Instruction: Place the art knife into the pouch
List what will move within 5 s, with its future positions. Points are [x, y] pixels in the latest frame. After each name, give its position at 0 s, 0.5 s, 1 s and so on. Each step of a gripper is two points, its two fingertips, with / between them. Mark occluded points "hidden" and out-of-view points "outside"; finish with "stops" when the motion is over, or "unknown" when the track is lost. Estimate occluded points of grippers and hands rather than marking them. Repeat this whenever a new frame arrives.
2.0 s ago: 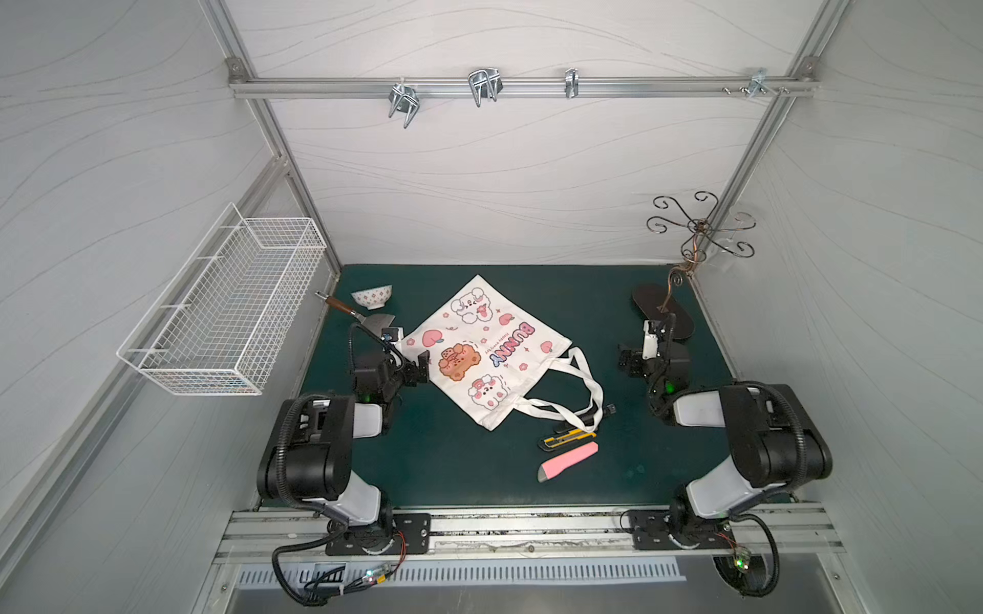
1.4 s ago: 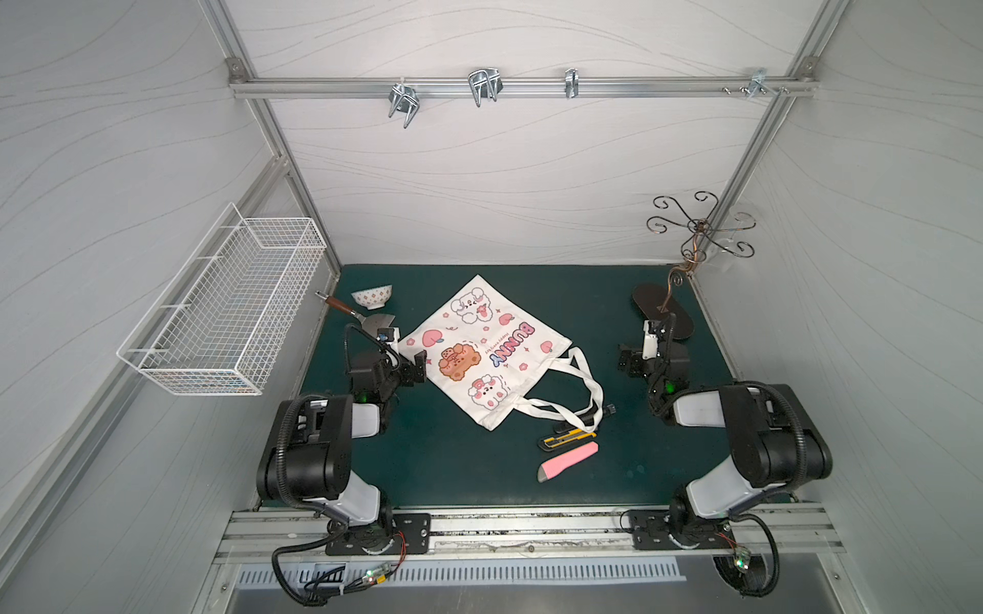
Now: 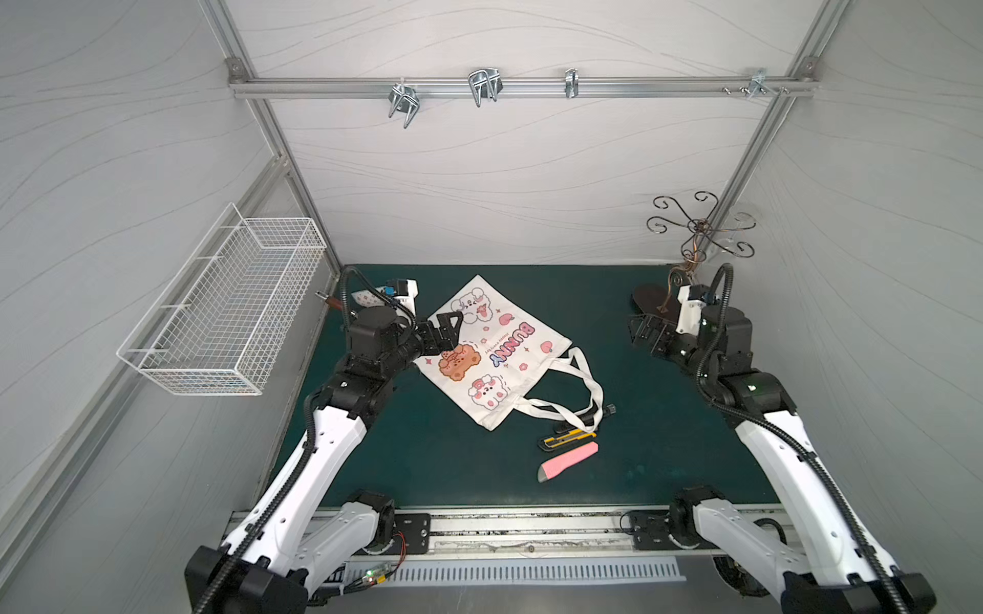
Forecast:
left gripper: [462, 315]/[458, 339] [533, 376]/[522, 401] [559, 413]/[547, 433] [583, 421]/[567, 440] [606, 428]/[588, 447] [617, 431]/[597, 450] [610, 423]/[595, 436] [605, 425]/[597, 431] [602, 422]/[597, 427] [584, 378]/[579, 382] [544, 344]/[539, 349]
right gripper: [633, 318]/[631, 341] [657, 338]/[648, 361] [674, 347]/[662, 367] [680, 350]/[667, 368] [686, 353]/[672, 369] [687, 353]/[673, 369] [685, 352]/[671, 368] [685, 349]/[671, 366] [685, 347]/[673, 364] [653, 353]/[644, 370] [592, 393]/[587, 416]

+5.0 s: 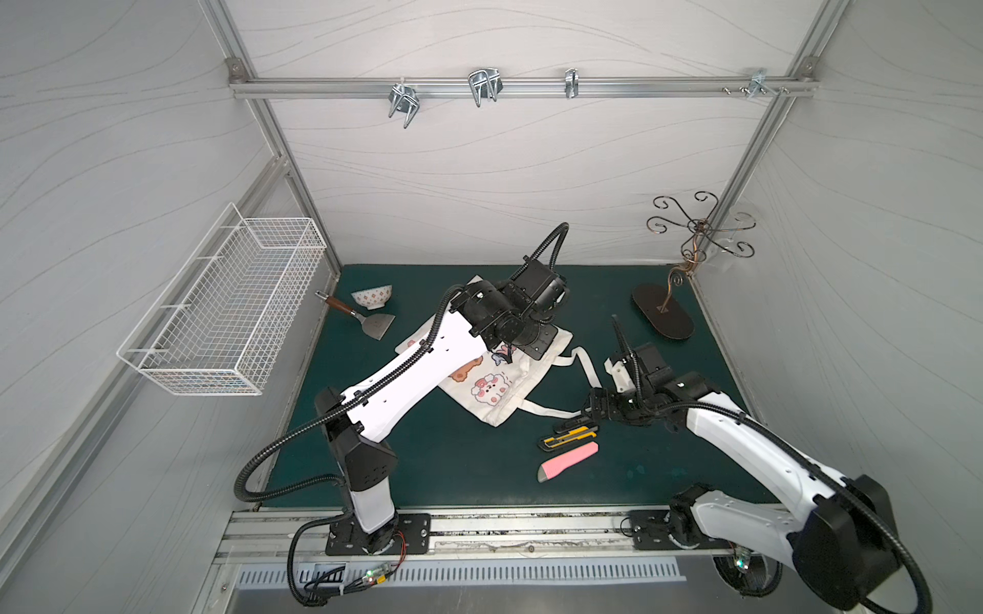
pink art knife: [568, 461] [568, 461] [568, 461] [568, 461] [568, 461] [568, 461] [568, 461] [569, 461] [569, 461] [563, 447] [554, 415]
yellow and black art knife: [568, 439] [568, 439] [568, 439] [568, 439] [568, 439] hidden hidden hidden [554, 433] stops
left gripper: [544, 344]/[539, 348] [537, 340]/[532, 344] [532, 341]/[528, 345] [531, 342]/[526, 347] [529, 345]/[524, 349] [525, 345]/[520, 350] [524, 349]/[519, 354] [523, 350]/[519, 355] [522, 343]/[517, 348] [521, 331]/[517, 336] [523, 327]/[518, 332]
right gripper: [591, 393]/[587, 416] [575, 409]/[578, 431] [570, 408]/[574, 432] [567, 411]/[573, 436] [567, 418]/[574, 444] [550, 440]/[559, 466] [544, 446]/[564, 470] [548, 449]/[574, 467] [556, 451]/[578, 459] [554, 437]/[572, 442] [547, 406]/[563, 410]

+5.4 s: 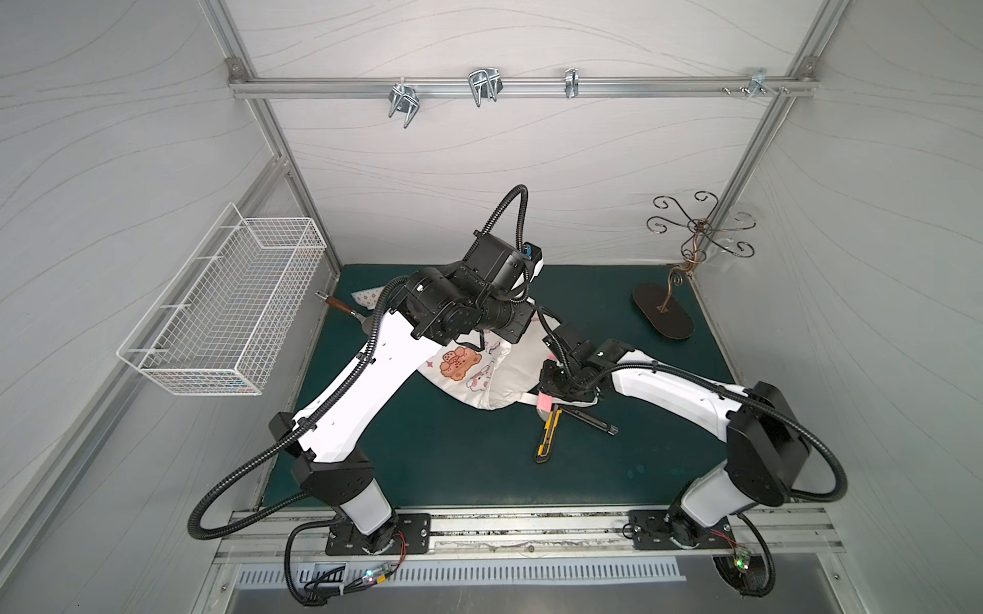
white cartoon-print tote bag: [484, 348] [484, 350] [483, 349] [480, 350] [481, 354] [482, 356] [484, 362] [506, 389] [502, 386] stops
pink art knife: [547, 388] [527, 369] [515, 356] hidden hidden hidden hidden hidden hidden hidden hidden
left gripper: [524, 324]/[519, 328] [524, 323]/[520, 328] [529, 314]/[524, 319] [539, 304]/[534, 309] [545, 299]/[540, 304] [544, 298]/[540, 303] [535, 301]/[531, 306] [505, 302]/[503, 308] [476, 285]/[476, 291] [458, 276]/[458, 282] [446, 287]/[446, 293]
right gripper: [541, 381]/[556, 385] [520, 364]/[535, 372] [510, 350]/[522, 359] [512, 342]/[523, 351] [513, 342]/[523, 353] [516, 341]/[524, 359] [537, 336]/[541, 360] [556, 348]/[565, 369] [569, 376]/[576, 399] [564, 403]/[573, 427] [546, 410]/[563, 427]

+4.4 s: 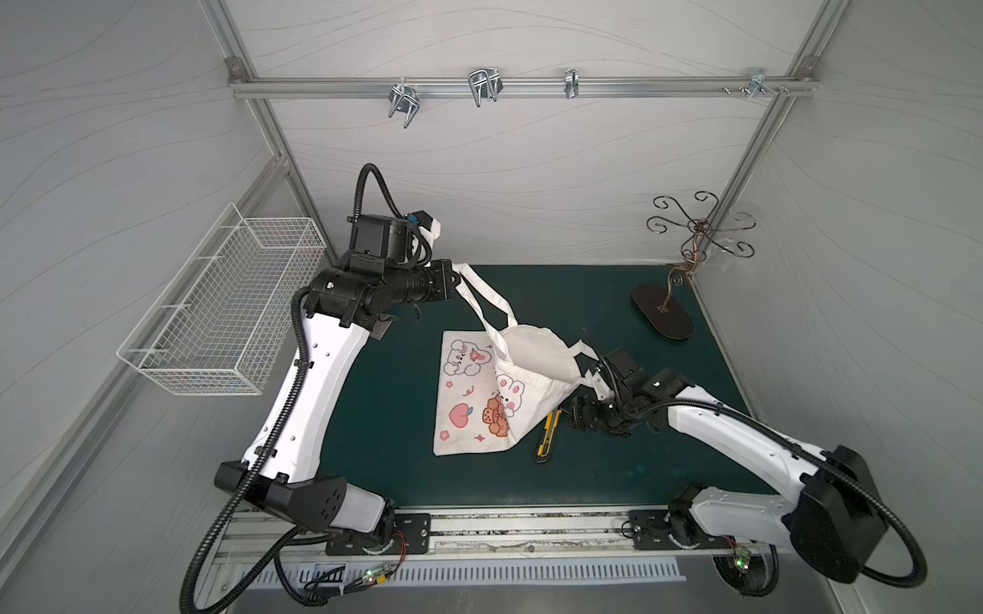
white cartoon-print tote bag: [499, 384] [498, 385] [492, 383] [489, 382] [491, 382] [491, 382] [492, 382] [493, 384] [490, 384] [480, 383] [471, 388]
yellow and black art knife: [548, 433] [548, 433] [550, 435] [553, 437] [556, 429] [565, 404] [566, 373] [555, 349] [534, 360] [522, 368] [512, 386]
left gripper: [459, 275]/[459, 281] [447, 286]/[447, 292] [436, 288]/[436, 294] [433, 291]/[433, 297] [436, 296]/[436, 303] [439, 299]/[439, 305] [442, 300]/[442, 306] [453, 302]/[453, 308] [453, 296]/[453, 302] [452, 281]/[452, 287] [453, 277]/[453, 284]
right gripper: [567, 402]/[574, 427] [548, 409]/[565, 427] [542, 417]/[562, 429] [545, 423]/[562, 430] [548, 419]/[564, 423] [557, 396]/[572, 401] [558, 364]/[572, 368] [548, 342]/[562, 346] [527, 357]/[541, 363] [515, 366]/[529, 372] [507, 383]/[519, 387]

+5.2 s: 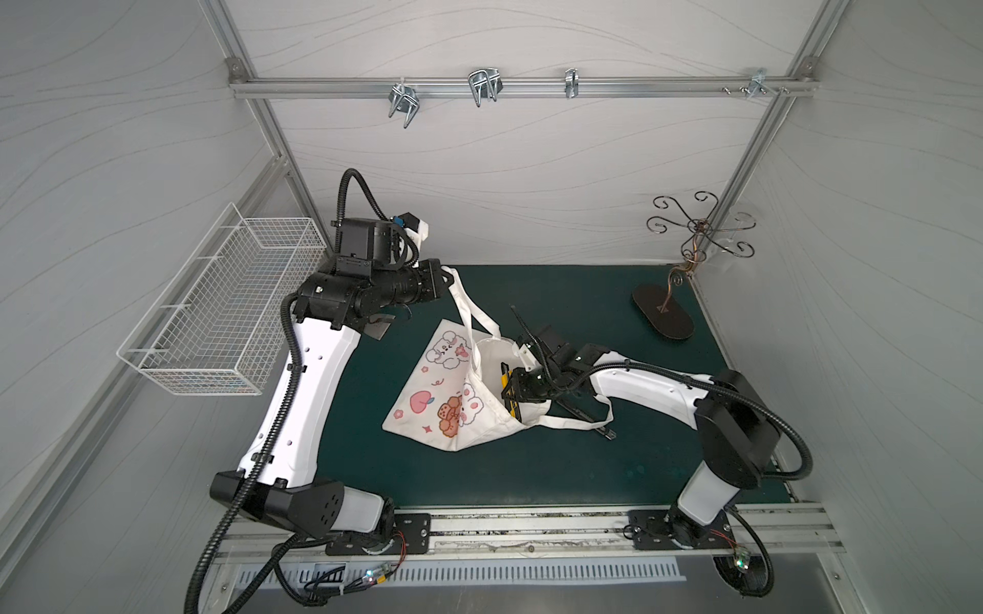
white cartoon-print tote bag: [468, 390] [459, 381] [461, 368] [460, 355] [463, 355] [472, 361] [493, 371] stops
yellow and black art knife: [508, 391] [498, 368] hidden hidden hidden hidden hidden hidden hidden hidden hidden
left gripper: [453, 276]/[453, 282] [493, 261]/[493, 267] [531, 243]/[531, 249] [537, 238]/[537, 244] [539, 237]/[539, 243] [530, 247]/[530, 253] [508, 261]/[508, 267] [475, 267]/[475, 273] [455, 260]/[455, 266] stops
right gripper: [504, 388]/[516, 391] [491, 367]/[504, 371] [484, 361]/[495, 367] [483, 338]/[494, 348] [488, 336]/[496, 352] [507, 338]/[513, 362] [536, 347]/[543, 372] [542, 367]/[557, 384] [560, 386]/[575, 404] [569, 398]/[583, 418] [569, 396]/[584, 415]

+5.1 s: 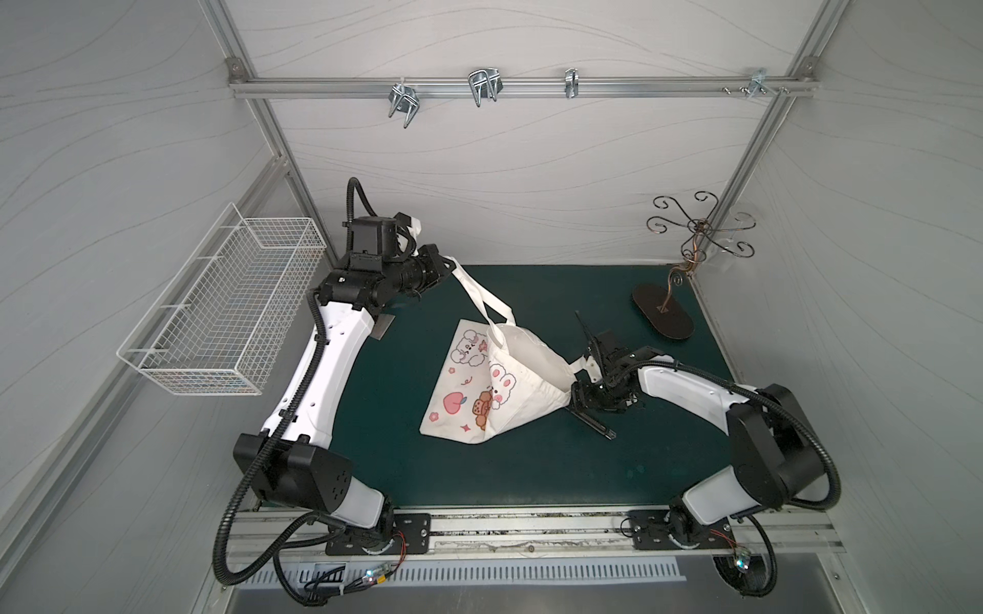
black art knife: [585, 418] [585, 419] [582, 424] [583, 426] [588, 439] [592, 435] [564, 398] [552, 382] [547, 371] [544, 364] [539, 364]
left gripper: [455, 262]/[455, 269] [456, 266]/[456, 272] [455, 264]/[455, 270] [455, 266]/[455, 272] [455, 266]/[455, 272] [455, 267]/[455, 274] [459, 275]/[459, 281] [472, 285]/[472, 291] [478, 296]/[478, 302] [479, 305]/[479, 312] [490, 295]/[490, 301]
right gripper: [570, 394]/[585, 413] [565, 404]/[584, 414] [573, 416]/[585, 416] [574, 418]/[586, 418] [580, 430]/[593, 429] [584, 428]/[598, 426] [558, 391]/[570, 388] [547, 378]/[558, 373] [543, 369]/[553, 364] [539, 364]/[550, 359] [533, 365]/[544, 362]

